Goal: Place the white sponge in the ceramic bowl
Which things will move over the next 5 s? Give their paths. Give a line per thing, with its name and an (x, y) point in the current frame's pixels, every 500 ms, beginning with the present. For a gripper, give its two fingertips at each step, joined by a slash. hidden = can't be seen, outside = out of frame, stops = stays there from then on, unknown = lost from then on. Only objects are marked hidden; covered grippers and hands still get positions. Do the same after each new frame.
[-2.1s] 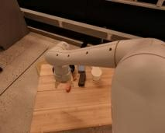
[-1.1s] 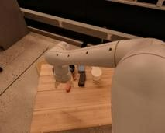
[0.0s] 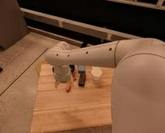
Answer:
robot's right gripper: (57, 87)/(73, 86) (65, 72)/(81, 70) (73, 58)/(87, 54) (75, 54)/(88, 50) (76, 57)/(89, 52) (76, 56)/(88, 51) (78, 57)/(90, 55) (80, 61)/(91, 59) (79, 66)/(90, 63) (76, 68)/(87, 65) (78, 69)/(88, 67)

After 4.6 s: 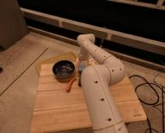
grey-white sponge: (81, 67) (81, 67) (81, 67) (82, 67) (82, 67) (82, 63) (80, 56) (76, 54) (75, 55) (68, 57) (62, 58)
robot's right gripper: (76, 68)/(86, 66) (78, 69)/(88, 67) (78, 70)/(89, 68) (80, 71)/(87, 70) (83, 70)/(84, 70) (84, 65)/(84, 64) (81, 58)/(82, 58) (80, 57)/(81, 57) (76, 59)/(77, 58) (69, 60)/(70, 59) (65, 62)/(66, 61)

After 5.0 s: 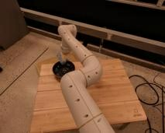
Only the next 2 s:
grey-white sponge: (62, 58) (64, 62) (66, 66) (65, 68) (65, 69)
robot's right gripper: (65, 62)/(66, 61) (67, 65)/(68, 65) (70, 70)/(71, 69) (69, 72)/(70, 71) (66, 74)/(74, 69)

